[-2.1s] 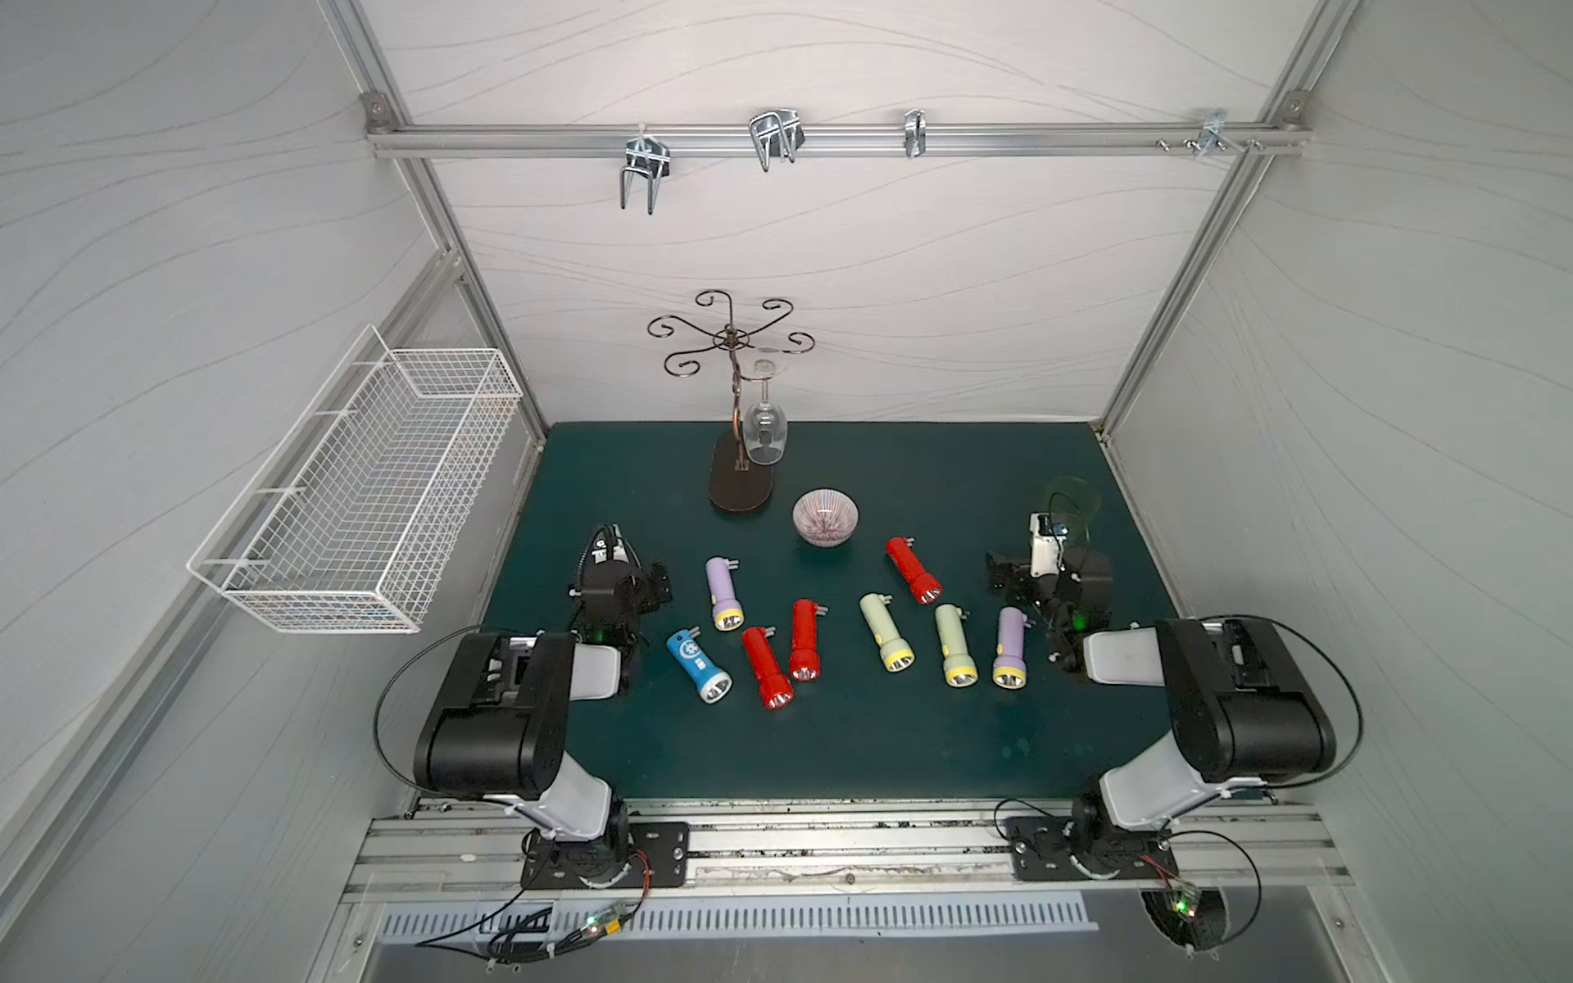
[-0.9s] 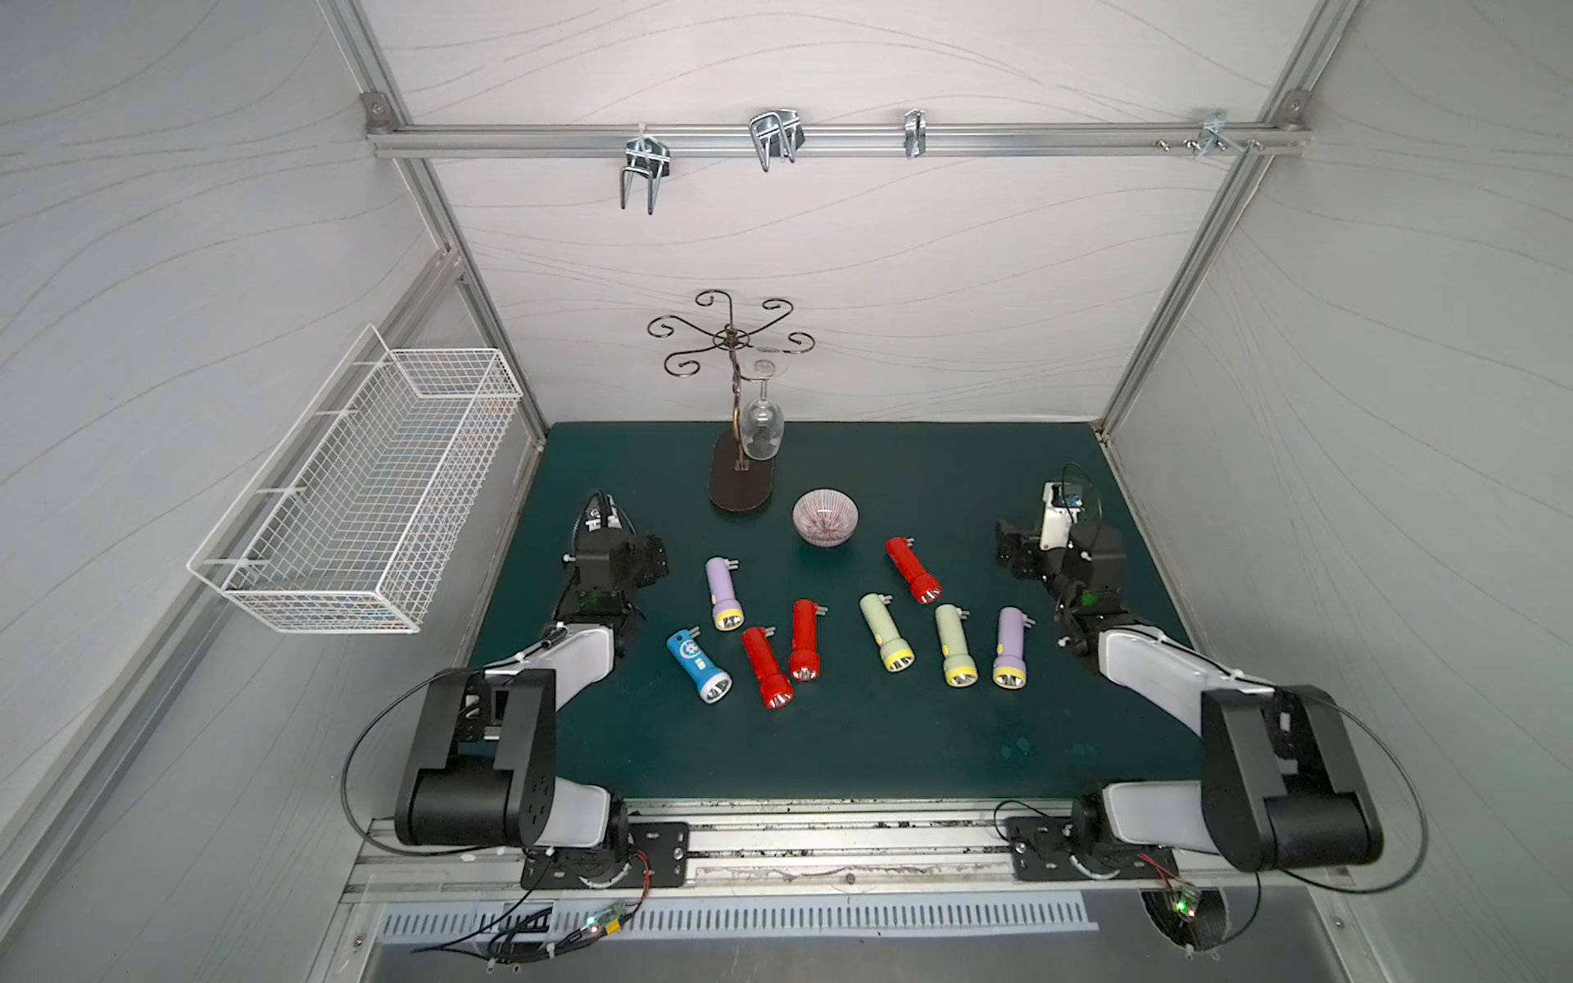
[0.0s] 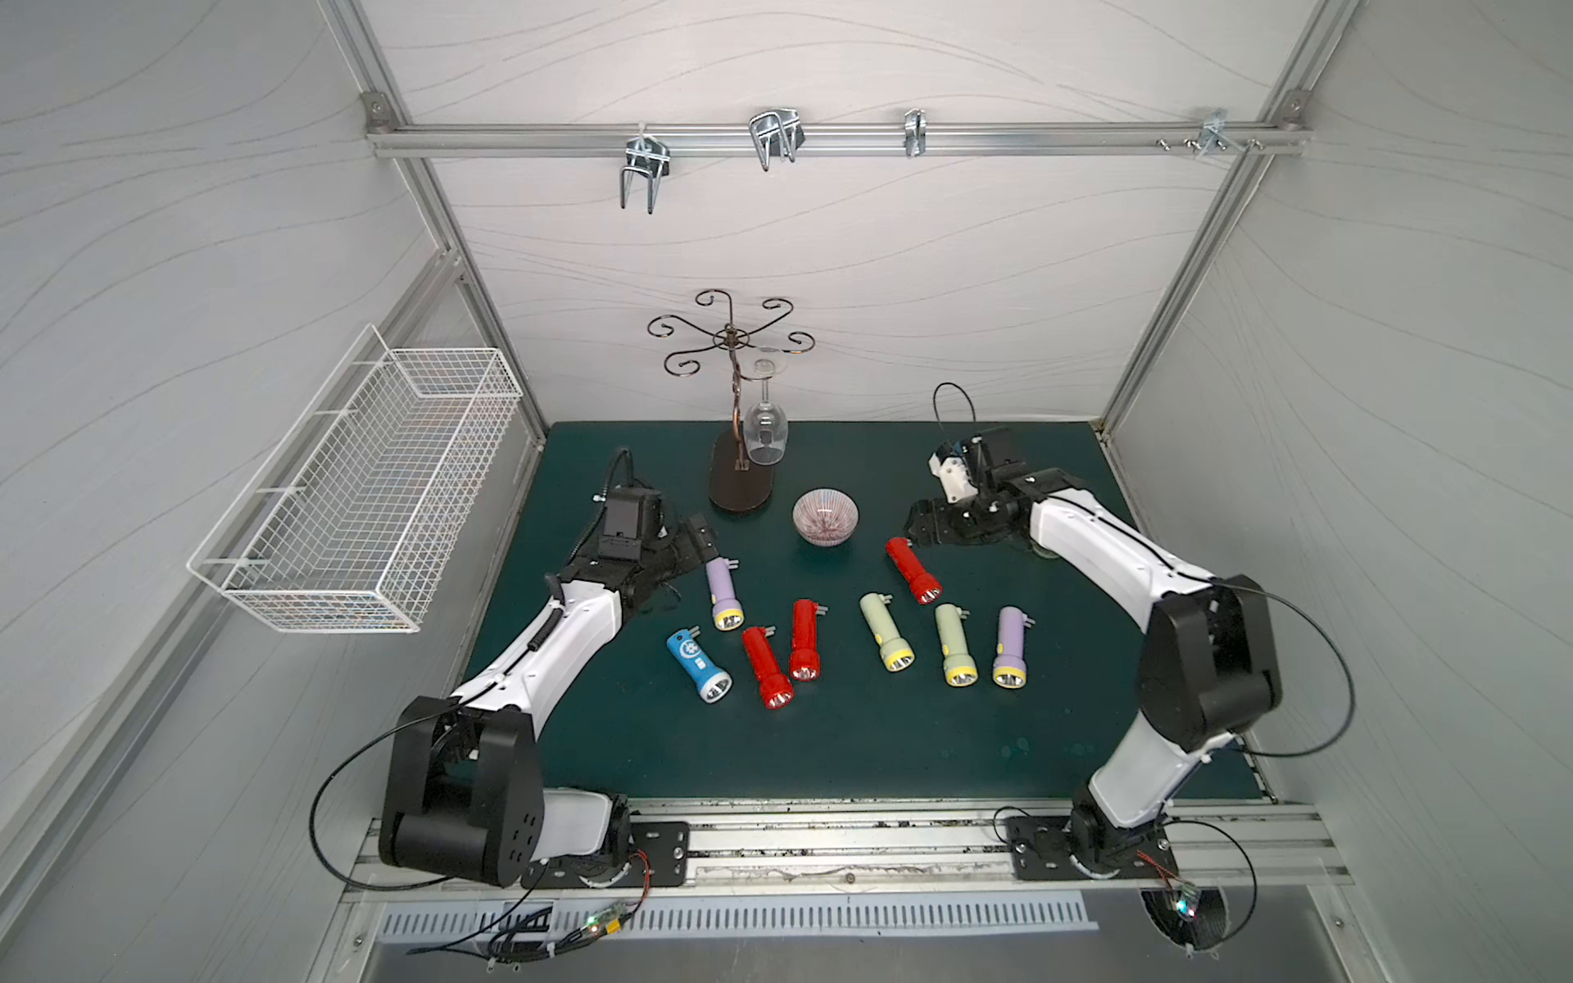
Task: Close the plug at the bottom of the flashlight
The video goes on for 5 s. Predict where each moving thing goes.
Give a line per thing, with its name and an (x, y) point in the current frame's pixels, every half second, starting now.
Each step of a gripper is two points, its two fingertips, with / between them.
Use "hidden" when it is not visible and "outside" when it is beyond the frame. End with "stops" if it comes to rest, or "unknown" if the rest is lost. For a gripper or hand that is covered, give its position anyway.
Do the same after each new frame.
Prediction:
red flashlight: (912, 570) (912, 570) (913, 570) (910, 554) (903, 527) (903, 518) (908, 522) stops
left gripper: (700, 519)/(715, 546) (720, 523)/(730, 558) (720, 523)/(730, 558) (727, 518)/(737, 550) (740, 508)/(748, 538) (774, 500)/(777, 529) (824, 494)/(819, 521) (859, 494)/(850, 521) (868, 495)/(859, 521) stops
right gripper: (909, 536)/(919, 509) (887, 563)/(924, 550) (898, 565)/(924, 556) (897, 552)/(921, 544) (892, 530)/(916, 520) (894, 526)/(917, 513) (902, 533)/(922, 517) stops

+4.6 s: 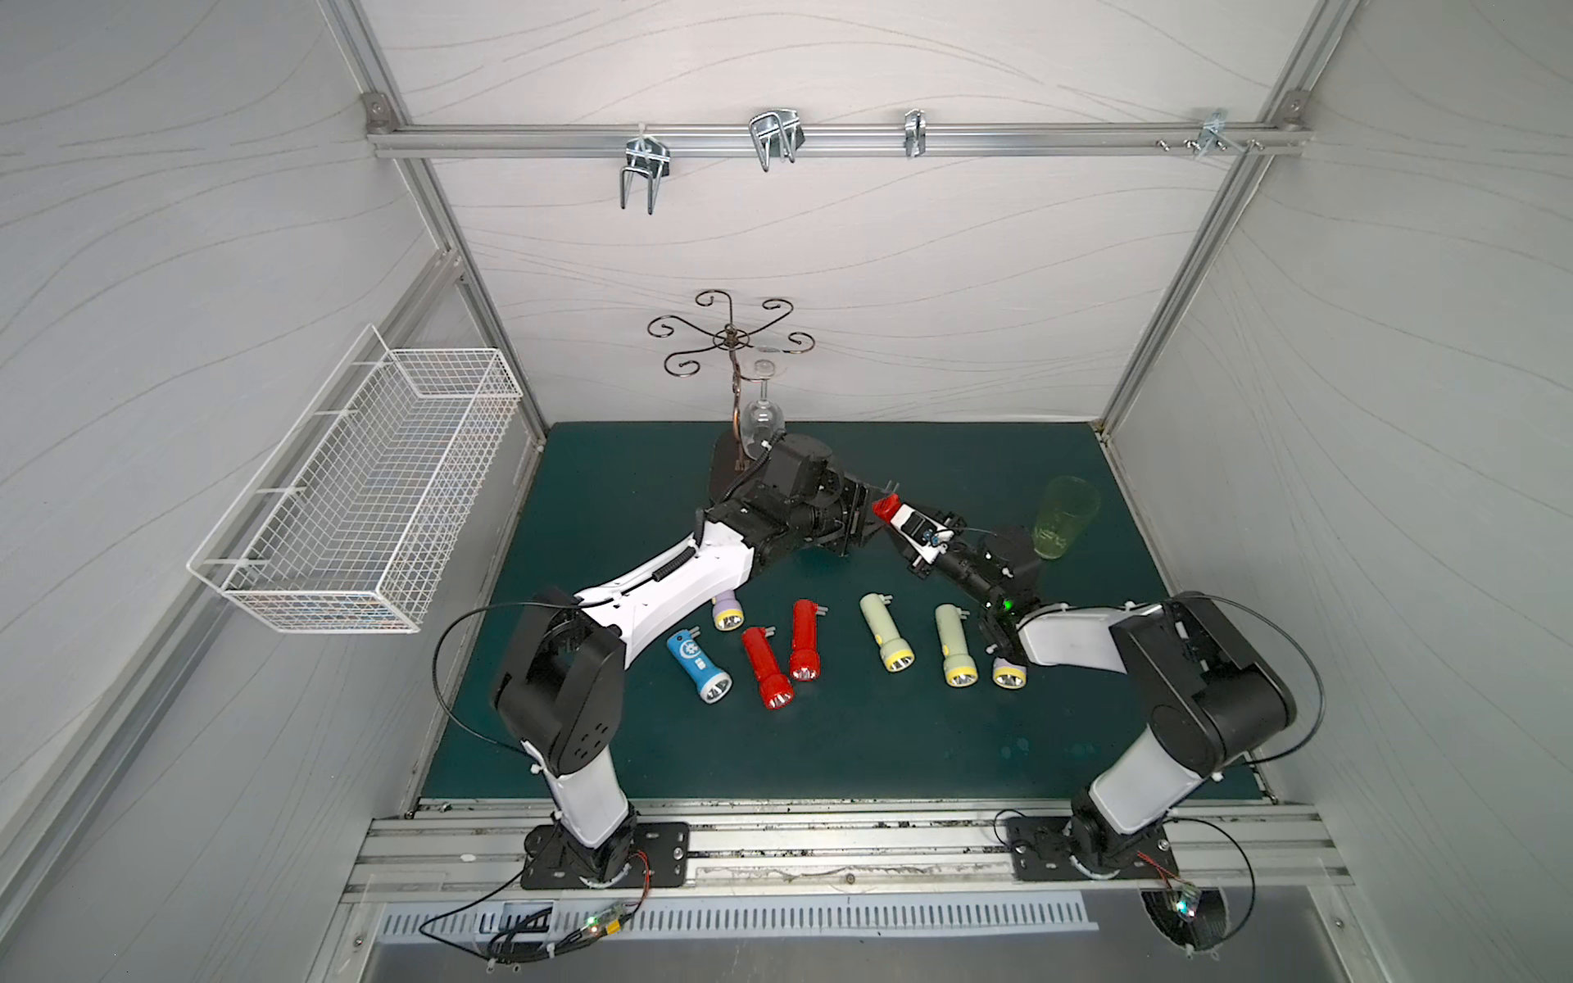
left gripper: (877, 496)/(870, 521) (879, 502)/(872, 523) (861, 513)/(851, 535) (831, 532)/(819, 556) (788, 532)/(784, 556) (742, 502)/(750, 528) (730, 499)/(743, 528) (730, 499)/(745, 528) (742, 505)/(755, 533) (768, 518)/(777, 545) (792, 534)/(798, 561)
right gripper: (907, 538)/(927, 521) (909, 538)/(928, 521) (912, 544)/(932, 527) (916, 553)/(938, 536) (920, 539)/(944, 526) (917, 527)/(944, 521) (909, 548)/(936, 547) (906, 546)/(935, 546) (909, 539)/(943, 541) (932, 543)/(969, 548) (979, 597)/(1016, 604)

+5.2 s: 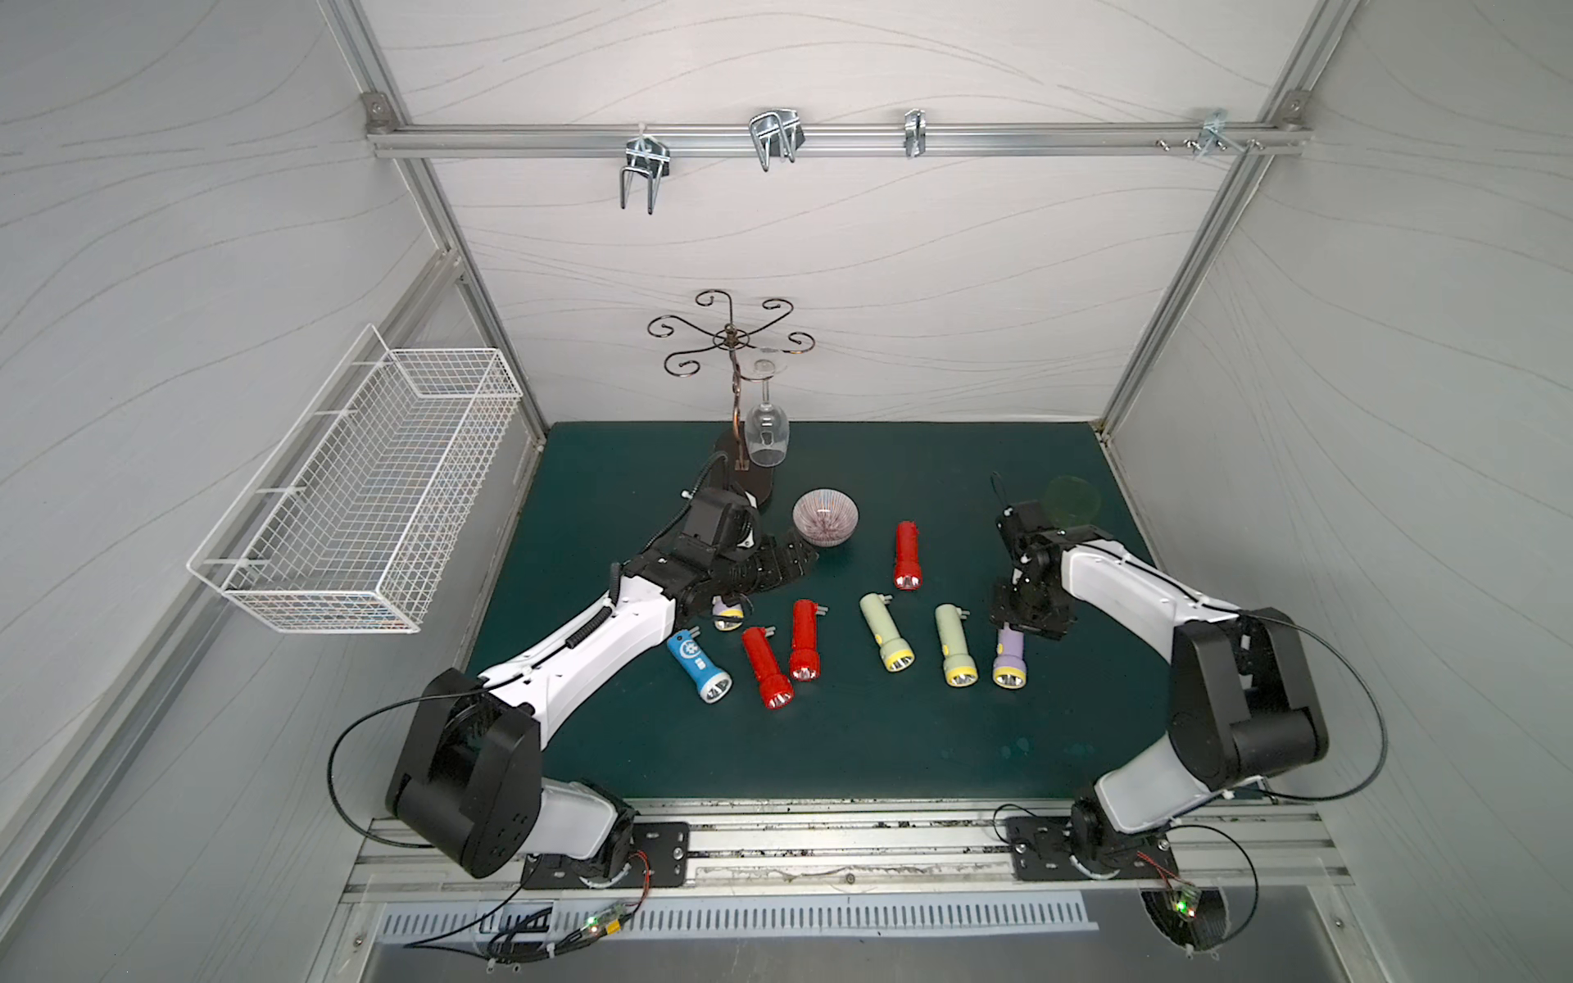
purple flashlight: (1010, 646) (1006, 636) (991, 597) (961, 543) (887, 494) (887, 508) (872, 516) (861, 521) stops
left gripper: (801, 541)/(806, 568) (801, 540)/(806, 567) (801, 539)/(806, 566) (786, 528)/(794, 558) (782, 489)/(789, 514) (798, 482)/(793, 510) (806, 487)/(800, 514) (813, 491)/(805, 518) stops
right gripper: (998, 619)/(1035, 627) (989, 620)/(1025, 622) (975, 584)/(1007, 585) (946, 533)/(976, 533) (882, 506)/(904, 491) (887, 520)/(901, 503) (872, 528)/(886, 510) (861, 534)/(876, 514) stops

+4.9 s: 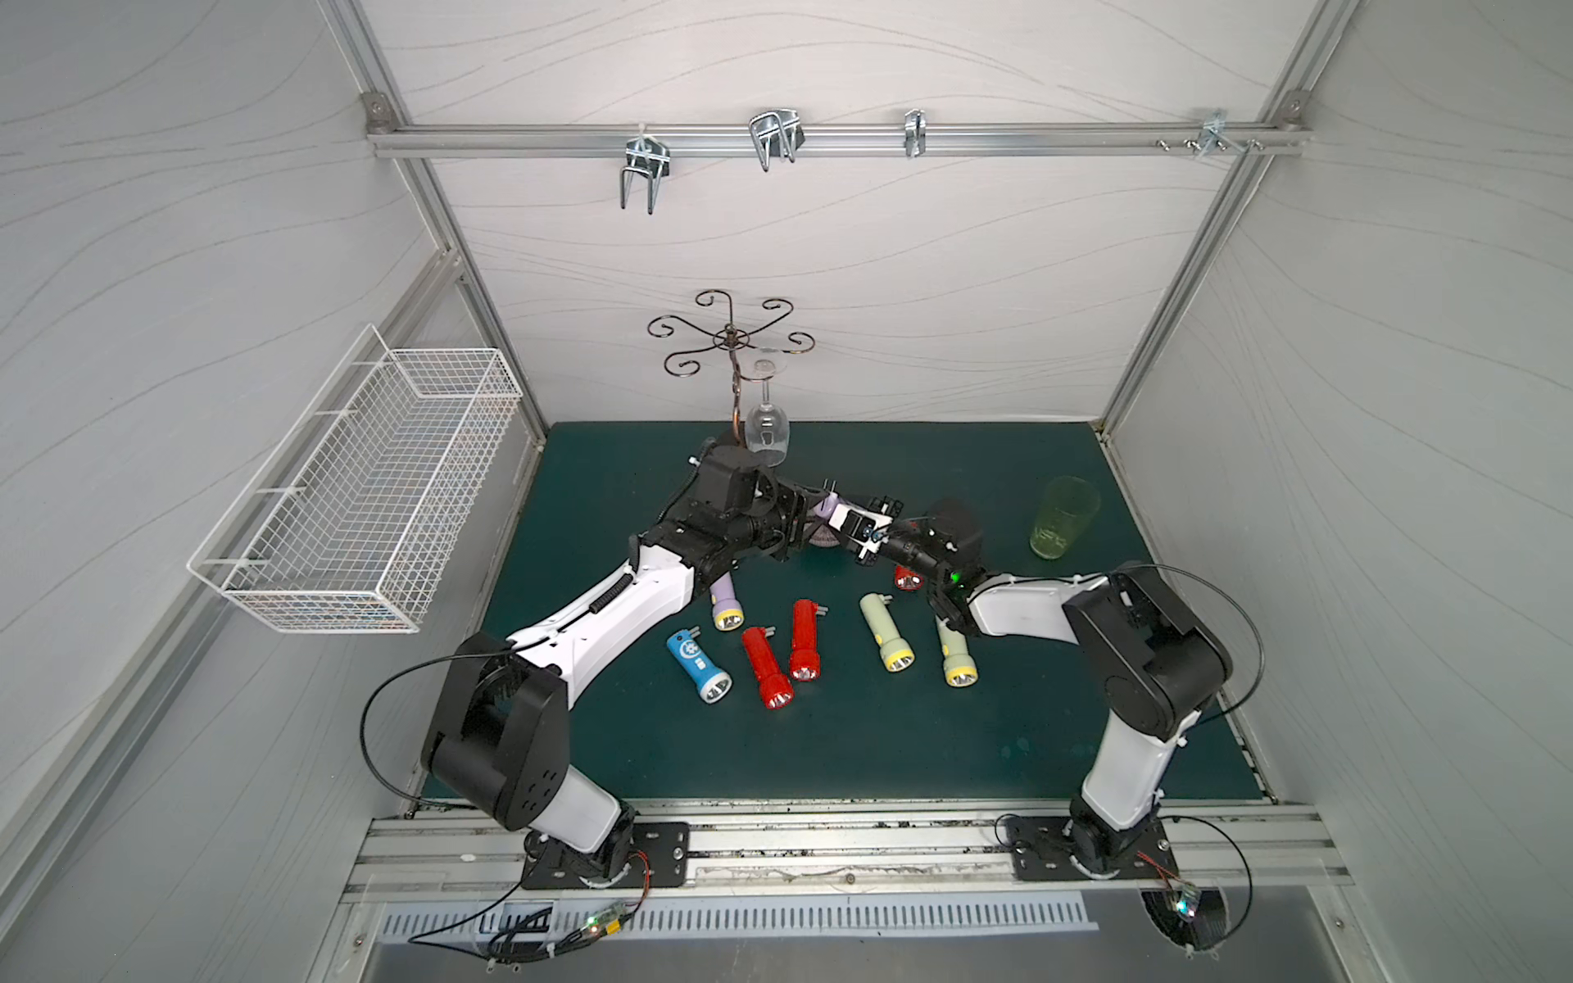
purple flashlight: (853, 521) (861, 526) (869, 532) (882, 534) (915, 526) (938, 530) (945, 542) stops
left gripper: (821, 499)/(811, 526) (803, 512)/(794, 539) (786, 525)/(778, 552) (769, 533)/(763, 560) (755, 519)/(755, 546) (752, 519)/(758, 546) (750, 516)/(757, 546) (746, 513)/(755, 542) (743, 509)/(753, 539) (750, 510)/(759, 540) (769, 519)/(777, 548)
right gripper: (855, 536)/(870, 514) (861, 541)/(877, 519) (868, 546)/(884, 524) (878, 549)/(896, 528) (905, 539)/(929, 524) (925, 529)/(952, 523) (930, 530)/(960, 530) (931, 532)/(963, 532) (934, 533)/(967, 533) (949, 529)/(984, 533) (956, 557)/(993, 564)

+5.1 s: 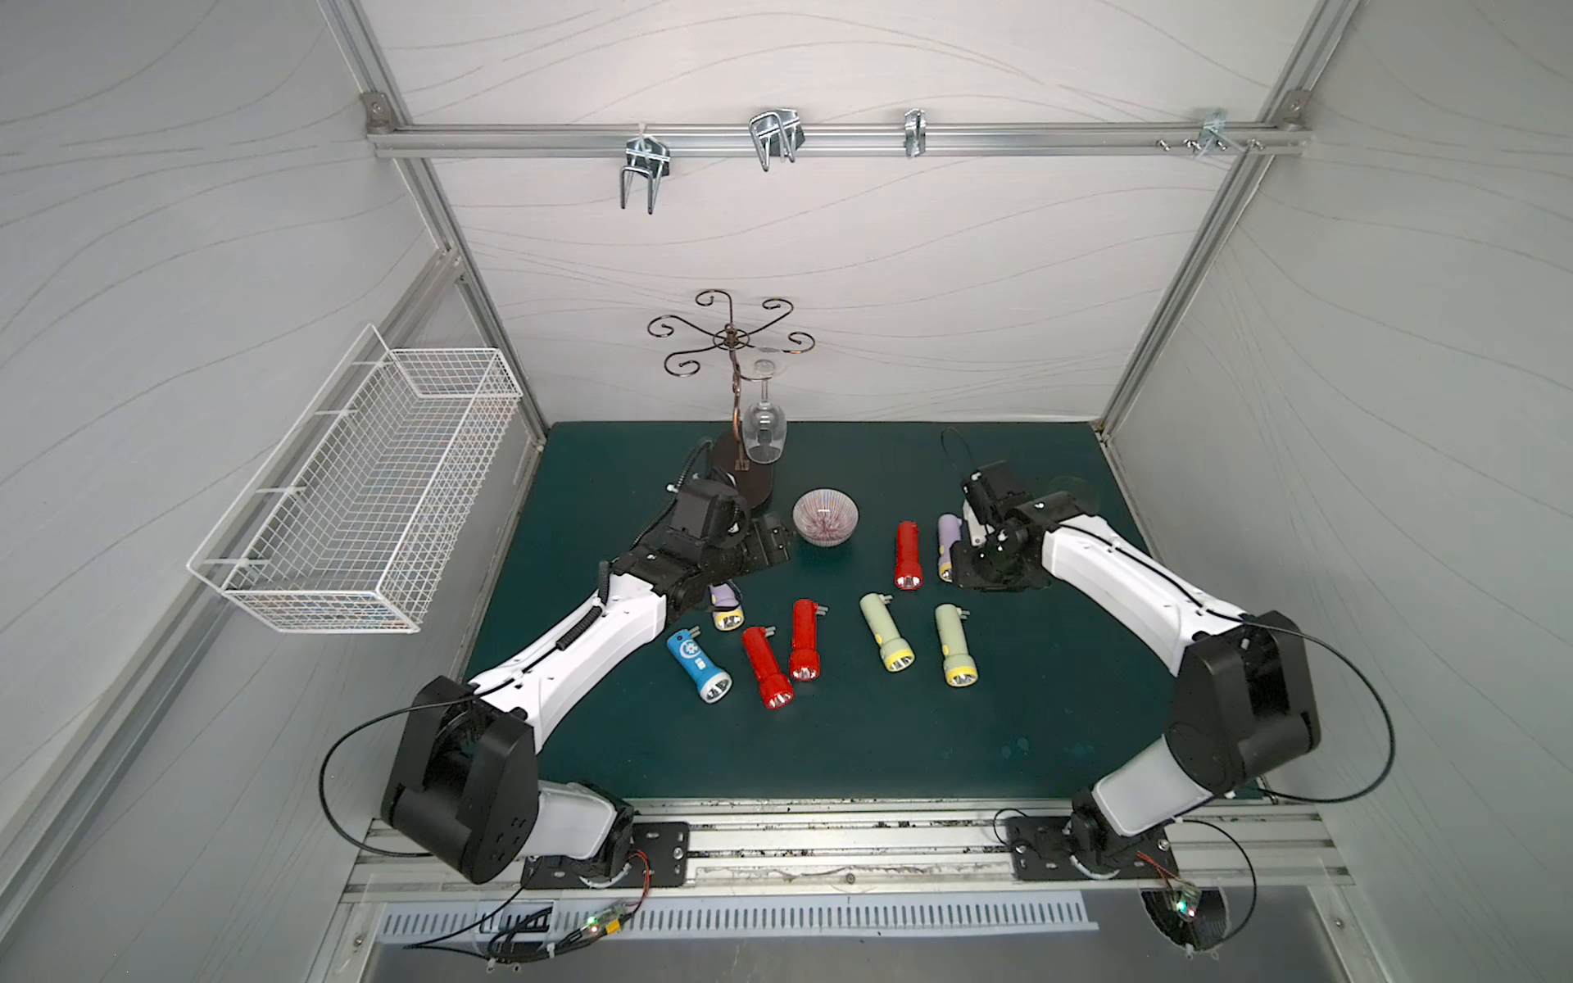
pale yellow flashlight: (954, 644) (954, 644) (954, 644) (951, 613) (940, 557) (920, 483) (910, 491) (900, 498) (892, 504) stops
left gripper: (777, 523)/(784, 553) (806, 541)/(811, 573) (806, 541)/(811, 573) (808, 542)/(813, 574) (815, 520)/(821, 551) (830, 475)/(836, 504) (838, 476)/(840, 506) (846, 478)/(843, 507) (854, 480)/(846, 509) stops
right gripper: (954, 575)/(991, 582) (934, 619)/(973, 619) (936, 629)/(968, 627) (933, 603)/(965, 599) (925, 555)/(955, 548) (911, 493)/(937, 481) (904, 502)/(926, 487) (897, 511)/(916, 494) (892, 519)/(906, 499) stops

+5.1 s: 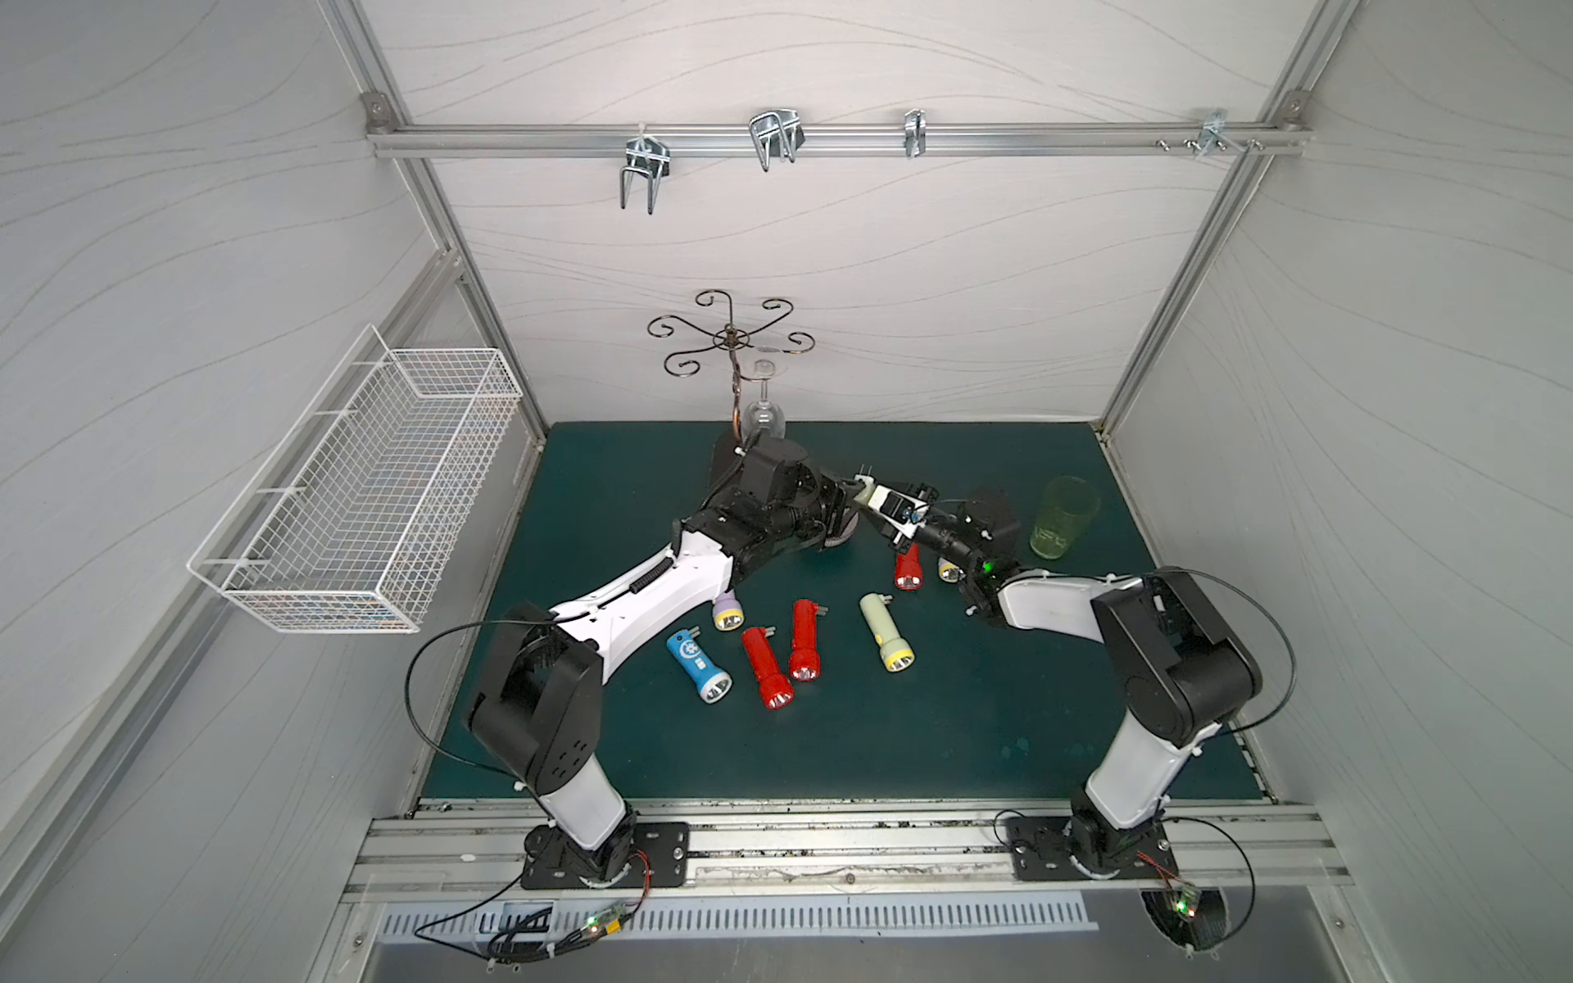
pale yellow flashlight: (887, 506) (890, 506) (895, 511) (891, 511) (890, 511) (887, 513) (882, 515) (880, 514) (885, 509) (890, 514) (924, 514)
left gripper: (858, 489)/(848, 514) (858, 489)/(848, 514) (863, 491)/(853, 516) (861, 491)/(851, 516) (856, 490)/(847, 516) (851, 492)/(844, 519) (849, 497)/(842, 524) (848, 499)/(841, 526) (850, 496)/(838, 521) (811, 516)/(801, 541) (757, 516)/(755, 543)
right gripper: (887, 521)/(902, 501) (887, 521)/(904, 501) (892, 526)/(909, 506) (889, 526)/(906, 506) (887, 526)/(904, 506) (885, 527)/(902, 508) (881, 530)/(897, 510) (880, 528)/(895, 509) (882, 523)/(900, 504) (887, 528)/(904, 509) (914, 526)/(939, 511)

